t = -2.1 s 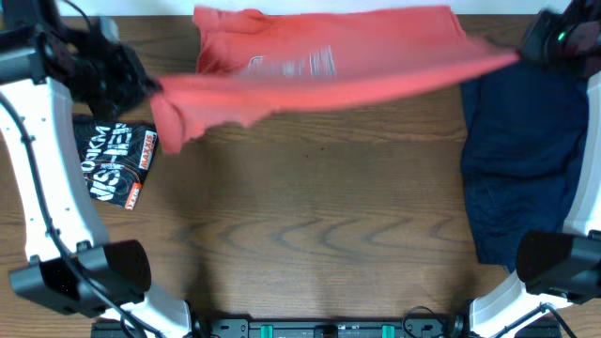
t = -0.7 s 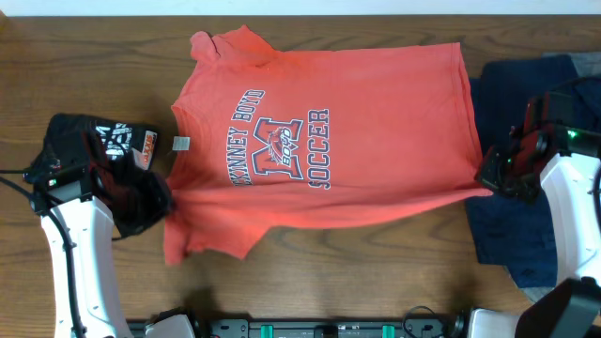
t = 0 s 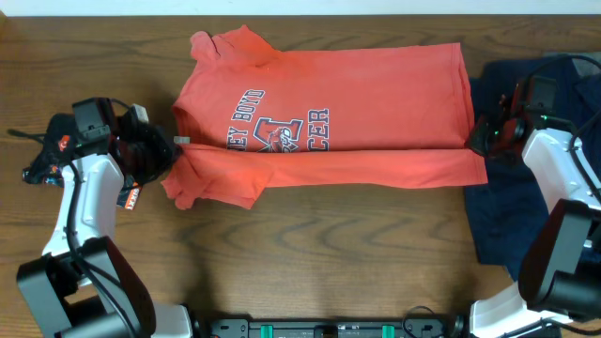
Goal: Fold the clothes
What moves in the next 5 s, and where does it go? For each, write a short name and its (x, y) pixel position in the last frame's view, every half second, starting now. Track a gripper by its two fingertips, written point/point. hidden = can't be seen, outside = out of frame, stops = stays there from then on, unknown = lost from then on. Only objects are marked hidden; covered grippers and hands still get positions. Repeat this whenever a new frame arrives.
robot's left gripper: (179, 149)/(179, 149) (182, 128)/(183, 127) (180, 131)/(198, 120) (193, 163)/(212, 151) (236, 165)/(261, 165) (244, 182)/(260, 184) (251, 171)/(252, 171) (242, 140)/(266, 143) (201, 162)/(225, 160) (172, 166)/(201, 160) (169, 176)/(199, 168)
robot's right gripper: (477, 143)/(477, 143) (479, 128)/(479, 128) (469, 108)/(486, 118) (470, 144)/(487, 153) (470, 152)/(487, 161) (470, 153)/(487, 161) (470, 153)/(487, 161) (470, 153)/(487, 162) (470, 155)/(486, 163) stops

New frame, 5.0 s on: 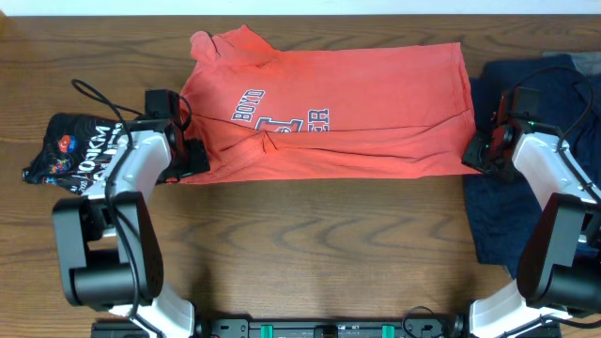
red printed T-shirt: (322, 112) (320, 113) (291, 138) (291, 138) (291, 138) (291, 138) (291, 138) (300, 145) (307, 155) stops
robot's left gripper: (169, 175)/(199, 167) (185, 183)/(186, 183) (155, 221)/(156, 221) (145, 208)/(173, 191) (176, 177)/(207, 165) (190, 186)/(221, 177) (194, 193)/(223, 183) (197, 196)/(226, 187) (197, 203)/(226, 193) (192, 207)/(224, 195) (178, 119)/(218, 108)
robot's right gripper: (469, 159)/(486, 167) (469, 160)/(486, 168) (466, 168)/(483, 176) (464, 130)/(482, 135) (428, 148)/(455, 151) (426, 167)/(451, 172) (436, 171)/(439, 173) (451, 200)/(451, 200) (459, 218)/(459, 218) (452, 214)/(473, 223) (448, 162)/(490, 178)

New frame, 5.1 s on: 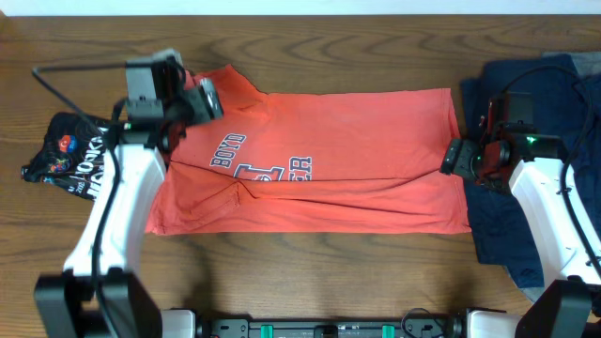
red printed T-shirt: (308, 160) (308, 160) (308, 160) (308, 160) (308, 160) (308, 160) (309, 163) (309, 163) (309, 163) (309, 163) (312, 175)
robot's left gripper: (175, 100)/(215, 88) (165, 84)/(199, 72) (174, 93)/(203, 83) (178, 96)/(199, 89) (188, 93)/(188, 92) (195, 88)/(196, 88) (200, 114)/(200, 113) (200, 115)/(201, 115) (200, 116)/(201, 116) (201, 118)/(201, 117) (176, 129)/(177, 128)
robot's right gripper: (447, 164)/(489, 179) (446, 167)/(487, 182) (446, 168)/(485, 182) (446, 168)/(484, 182) (446, 168)/(484, 181) (444, 135)/(479, 145) (436, 82)/(471, 88) (427, 89)/(460, 94) (433, 94)/(448, 96) (442, 101)/(442, 101) (459, 108)/(459, 108)

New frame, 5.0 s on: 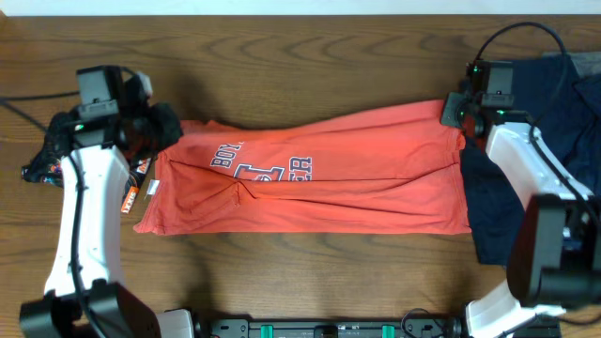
red printed T-shirt: (312, 175) (307, 189) (305, 195) (305, 198) (305, 198) (306, 198) (306, 198) (306, 198) (308, 199) stops
robot's left gripper: (176, 129)/(177, 128) (173, 173)/(174, 173) (171, 193)/(172, 193) (169, 201)/(170, 200) (167, 194)/(168, 194) (168, 159)/(168, 159) (175, 171)/(193, 161) (168, 170)/(187, 160) (190, 173)/(192, 171) (253, 196)/(255, 196) (239, 194)/(254, 192)
robot's right gripper: (459, 108)/(459, 108) (473, 159)/(473, 159) (473, 174)/(475, 175) (473, 184)/(476, 185) (471, 183)/(478, 184) (471, 176)/(475, 177) stops

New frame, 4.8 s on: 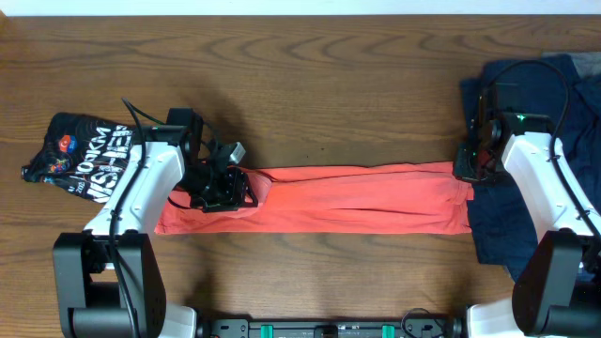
black printed jersey: (95, 157) (95, 157) (95, 157) (95, 157) (95, 157) (95, 157) (95, 157) (95, 157) (95, 157) (95, 157) (80, 153)
robot's left gripper: (241, 206)/(258, 204) (224, 182)/(237, 179) (223, 178)/(234, 175) (265, 205)/(275, 205) (249, 180)/(262, 178) (209, 183)/(221, 179) (170, 203)/(182, 196) (162, 214)/(180, 203) (140, 165)/(163, 151) (134, 164)/(153, 149) (115, 155)/(132, 139)

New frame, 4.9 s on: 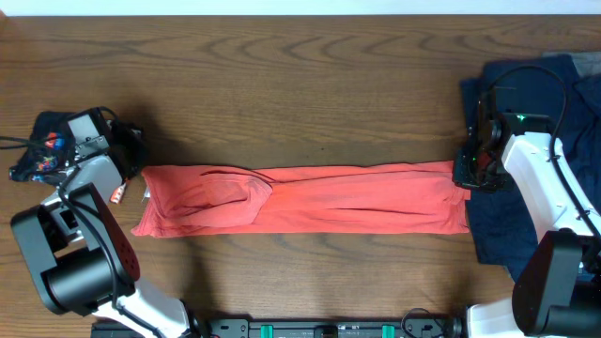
red printed T-shirt: (305, 199) (305, 199) (305, 199) (309, 198) (298, 197) (289, 197) (289, 197) (293, 197) (293, 197) (285, 198) (278, 198)
robot's left gripper: (118, 160)/(135, 144) (116, 149)/(136, 129) (170, 175)/(197, 154) (209, 200)/(235, 189) (191, 200)/(218, 188) (173, 199)/(205, 181) (169, 193)/(205, 173) (170, 200)/(206, 179) (177, 202)/(212, 181) stops
robot's right gripper: (468, 185)/(473, 186) (458, 184)/(474, 187) (466, 177)/(484, 182) (457, 198)/(465, 201) (457, 188)/(473, 193) (424, 190)/(446, 196) (413, 191)/(434, 197) (421, 196)/(421, 196) (457, 187)/(457, 187) (416, 173)/(416, 173) (363, 184)/(363, 184)

